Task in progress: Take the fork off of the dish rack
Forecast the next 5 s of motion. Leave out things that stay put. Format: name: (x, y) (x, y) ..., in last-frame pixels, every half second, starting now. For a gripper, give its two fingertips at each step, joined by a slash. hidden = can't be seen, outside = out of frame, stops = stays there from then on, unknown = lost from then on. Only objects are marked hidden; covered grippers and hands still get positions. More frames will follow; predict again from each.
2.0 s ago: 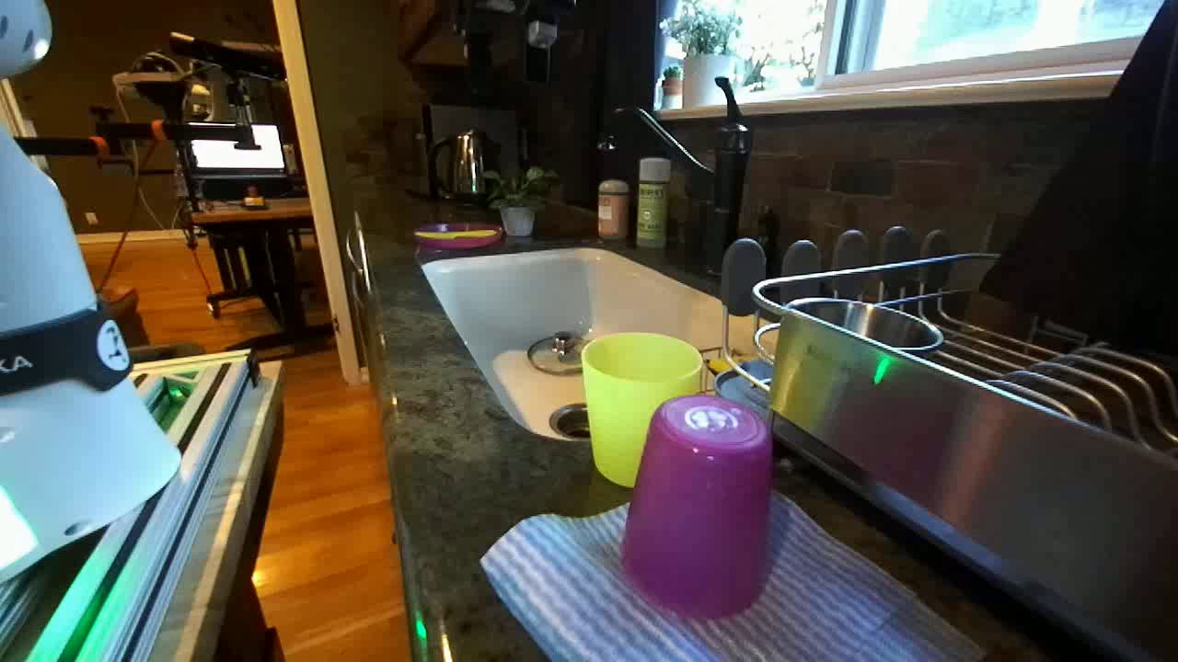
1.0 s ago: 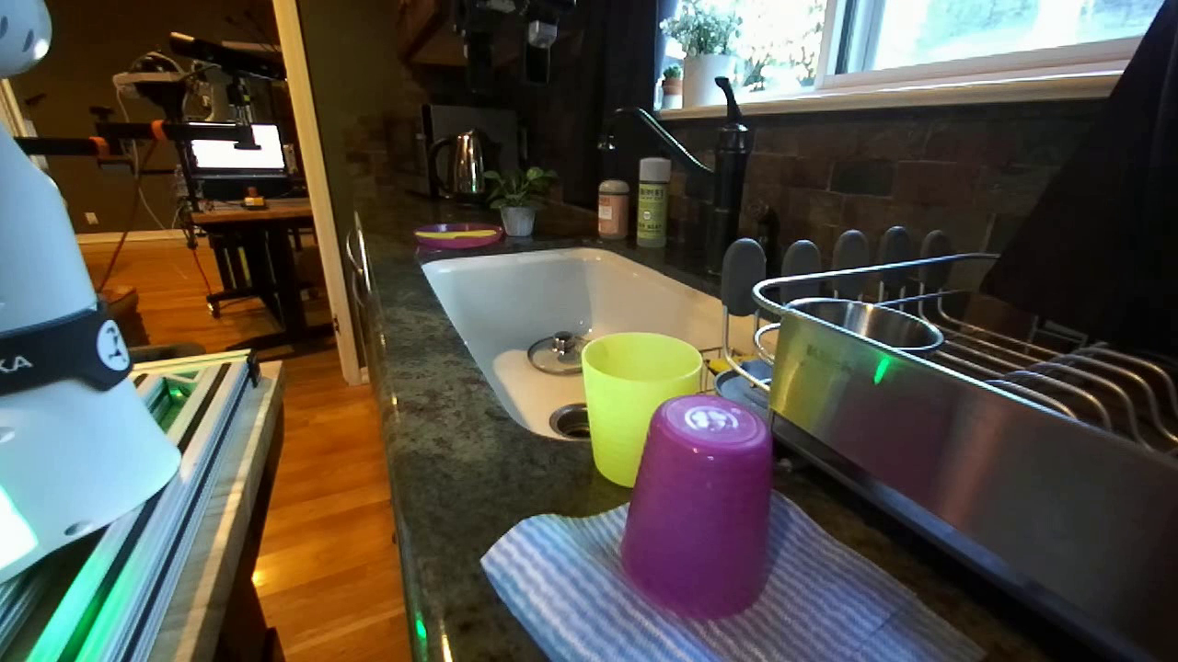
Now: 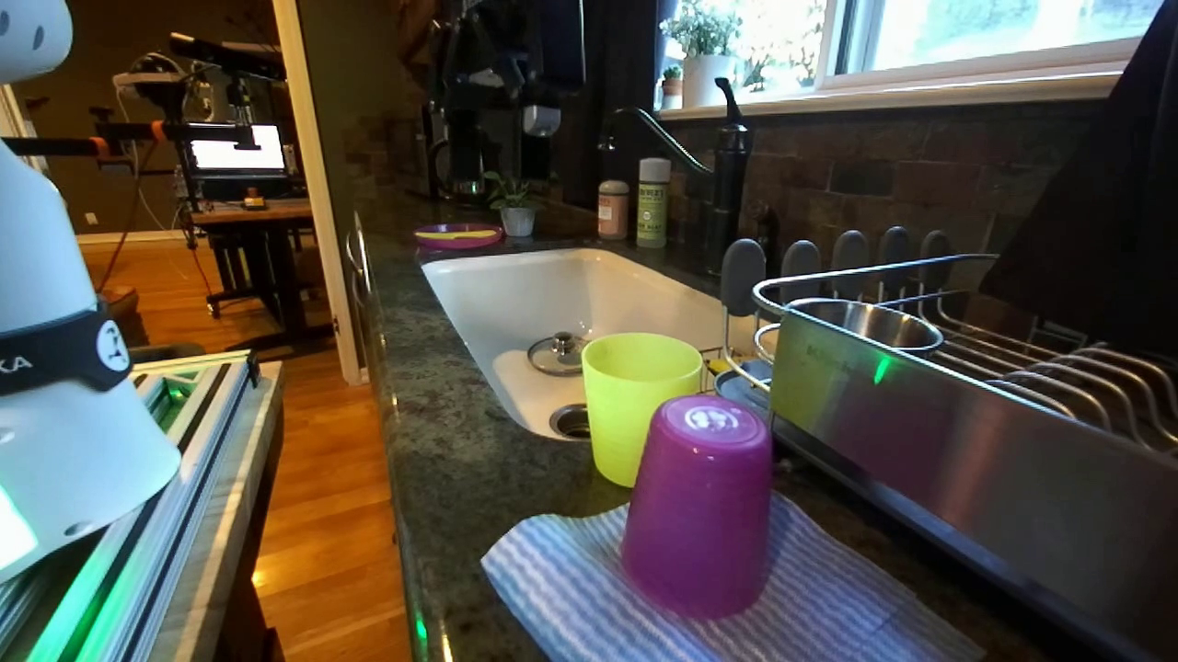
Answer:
gripper: (534, 182)/(470, 183) (532, 177)/(471, 177) (422, 240)/(419, 224) (363, 259)/(415, 237) outside/(589, 129) outside outside outside outside outside outside

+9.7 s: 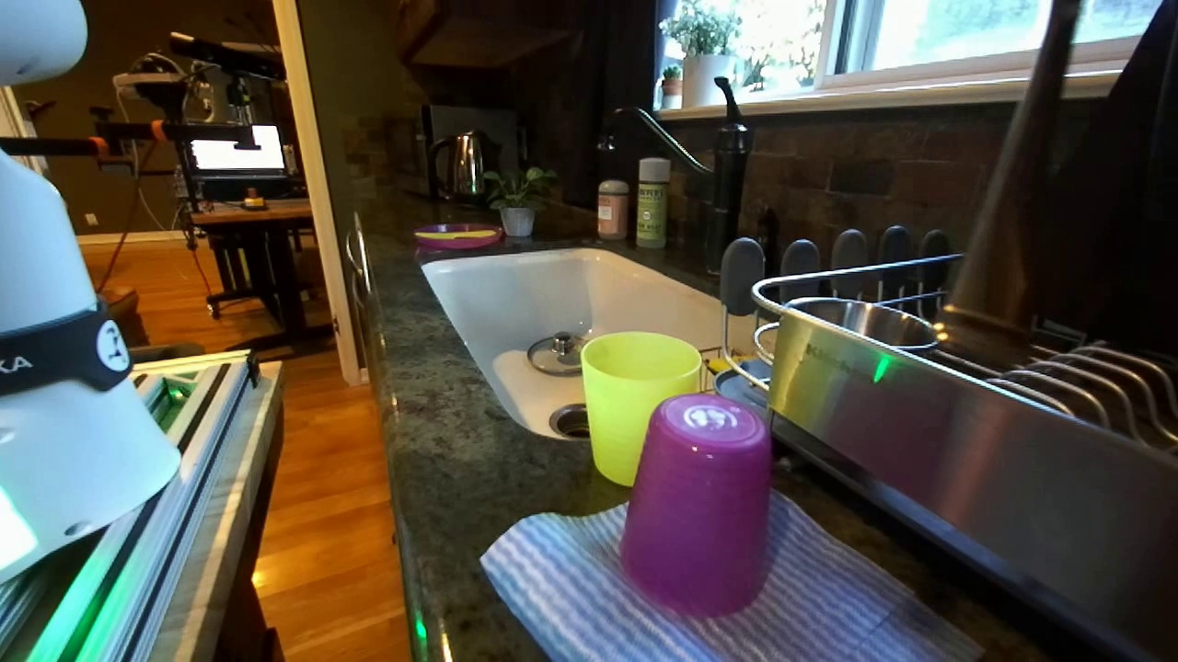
silver metal fork: (1022, 184) (897, 200) (738, 297) (570, 423) (523, 423) (561, 376) (494, 395) (478, 447) (519, 496) (549, 506) (567, 514)
gripper: outside outside (853, 81)/(847, 87) (650, 197)/(645, 200) (596, 226)/(591, 227) (556, 252)/(551, 252) (486, 260)/(481, 260) (478, 338)/(473, 337) (490, 370)/(485, 370) (503, 376)/(497, 375) (507, 377)/(502, 377)

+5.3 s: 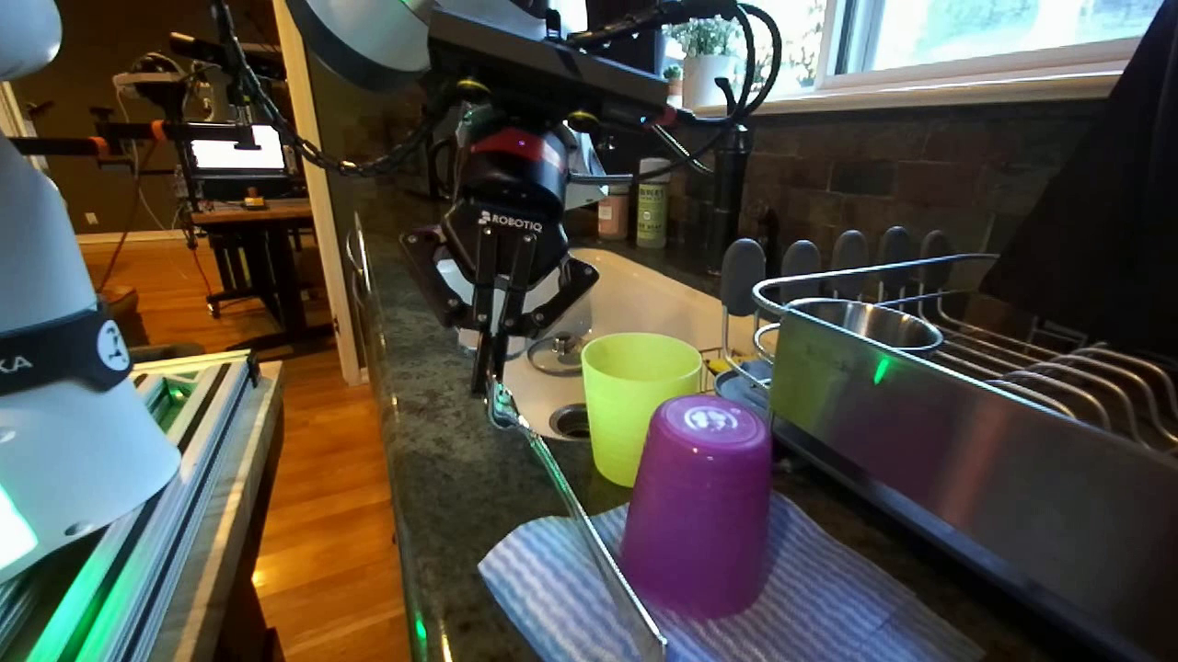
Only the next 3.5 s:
silver metal fork: (576, 519) (613, 517) (650, 515) (648, 535) (611, 544) (504, 579) stops
yellow-green plastic cup: (640, 408) (647, 407) (653, 405) (653, 405) (653, 405) (662, 403) stops
blue and white striped cloth: (714, 600) (730, 593) (745, 586) stops
gripper: (495, 396)/(490, 395) (519, 427)/(514, 427) (553, 410)/(549, 410) (540, 423)/(535, 422) (521, 443)/(516, 442) (526, 457)/(491, 454) (546, 446)/(452, 435) (519, 351)/(415, 326)

